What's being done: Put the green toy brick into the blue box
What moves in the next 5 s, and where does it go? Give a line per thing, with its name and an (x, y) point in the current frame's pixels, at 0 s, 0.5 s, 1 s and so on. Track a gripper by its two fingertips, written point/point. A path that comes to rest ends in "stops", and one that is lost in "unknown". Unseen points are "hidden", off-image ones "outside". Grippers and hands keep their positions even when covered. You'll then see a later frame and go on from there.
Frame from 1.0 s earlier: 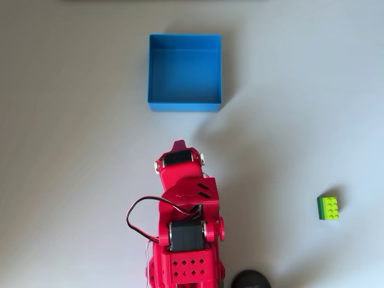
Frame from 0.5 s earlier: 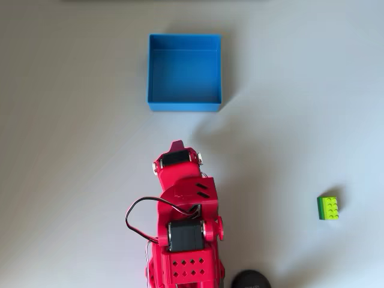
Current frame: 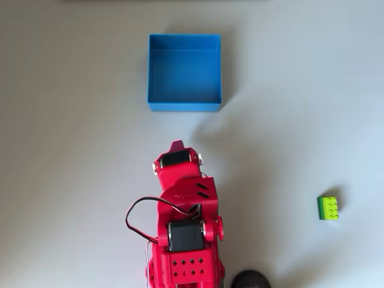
red robot gripper: (177, 142)/(178, 146) (185, 137)/(185, 142) (213, 139)/(212, 145) (265, 151)/(262, 156) (298, 176)/(291, 183) (329, 200)/(311, 210) (343, 211)/(316, 222) (342, 208)/(317, 219) (336, 206)/(320, 213) (335, 201)/(321, 208) (324, 171)/(312, 179)

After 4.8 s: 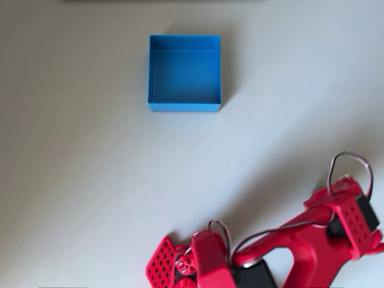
red robot gripper: (336, 196)/(322, 203) (306, 133)/(296, 144) (250, 86)/(246, 100) (200, 73)/(200, 87) (188, 67)/(189, 84) (189, 62)/(190, 83) (190, 56)/(191, 83) (185, 69)/(187, 89) (179, 112)/(180, 122) (176, 143)/(177, 147) (176, 144)/(177, 148)

